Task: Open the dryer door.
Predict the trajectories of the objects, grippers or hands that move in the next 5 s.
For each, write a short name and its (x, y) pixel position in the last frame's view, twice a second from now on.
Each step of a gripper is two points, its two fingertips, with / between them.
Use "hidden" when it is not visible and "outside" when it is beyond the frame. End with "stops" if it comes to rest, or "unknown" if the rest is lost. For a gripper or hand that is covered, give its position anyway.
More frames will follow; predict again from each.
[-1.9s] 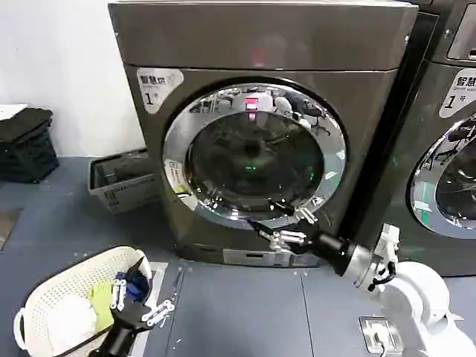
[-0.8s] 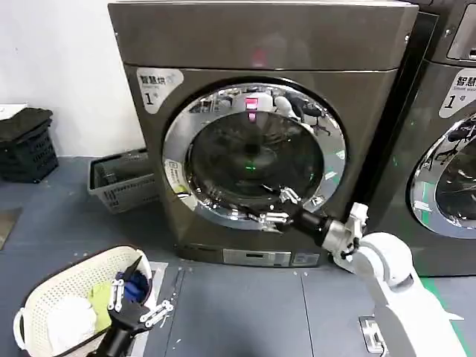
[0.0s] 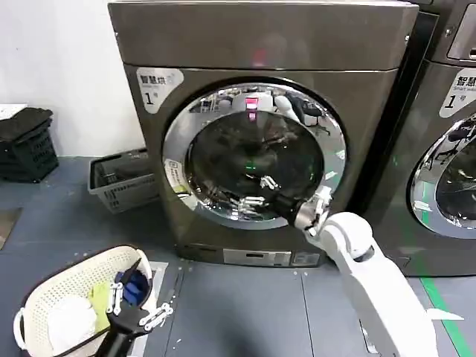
round glass dryer door: (254, 155) (254, 155) (254, 155) (254, 155) (254, 155) (254, 155) (254, 155) (254, 155) (254, 157) (253, 161) (251, 169)
left gripper: (141, 258)/(178, 283) (140, 256)/(177, 280) (139, 256)/(177, 280) (139, 256)/(177, 280) (138, 256)/(177, 280) (138, 257)/(177, 282) (138, 258)/(176, 283) (138, 259)/(176, 283) (138, 259)/(176, 283) (131, 257)/(169, 280) (109, 251)/(148, 268)
right gripper: (222, 192)/(245, 174) (208, 187)/(232, 170) (195, 185)/(218, 169) (185, 183)/(208, 168) (177, 183)/(200, 166) (170, 181)/(195, 165) (170, 186)/(192, 168) (165, 189)/(187, 171) (161, 192)/(184, 174) (155, 199)/(179, 179) (153, 215)/(178, 192)

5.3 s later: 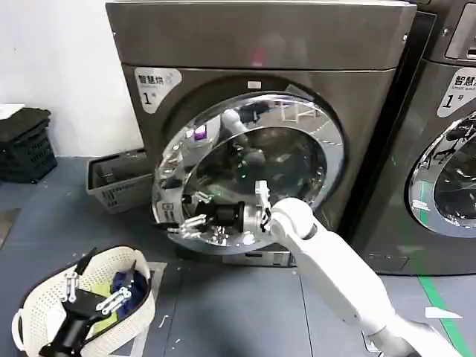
round glass dryer door: (249, 173) (245, 182) (248, 192) (254, 202) (266, 196) (260, 196) (258, 199) (259, 202) (284, 212) (344, 232) (405, 251)
left gripper: (96, 248)/(135, 260) (74, 237)/(114, 248) (76, 226)/(115, 237) (90, 216)/(126, 226) (115, 202)/(148, 215) (120, 198)/(153, 210) (133, 189)/(165, 202) (173, 187)/(203, 204) (225, 192)/(251, 214) (273, 196)/(299, 223) (321, 201)/(347, 232)
right gripper: (152, 225)/(177, 199) (156, 248)/(178, 216) (176, 277)/(186, 234) (208, 300)/(199, 252) (225, 275)/(216, 233) (236, 265)/(228, 222) (282, 268)/(275, 223) (348, 270)/(352, 224) (394, 268)/(411, 226) outside outside

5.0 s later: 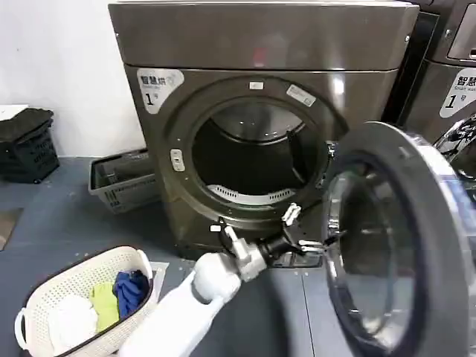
round glass dryer door: (405, 251) (420, 241) (435, 230) (451, 219) stops
left gripper: (321, 201)/(347, 232) (341, 202)/(367, 234) (361, 203)/(388, 235) (382, 204)/(408, 237) (318, 219)/(343, 250) (255, 234)/(278, 264) (177, 262)/(196, 277) (100, 296)/(116, 293) (82, 313)/(94, 311) (81, 312)/(88, 309) (83, 305)/(88, 303)

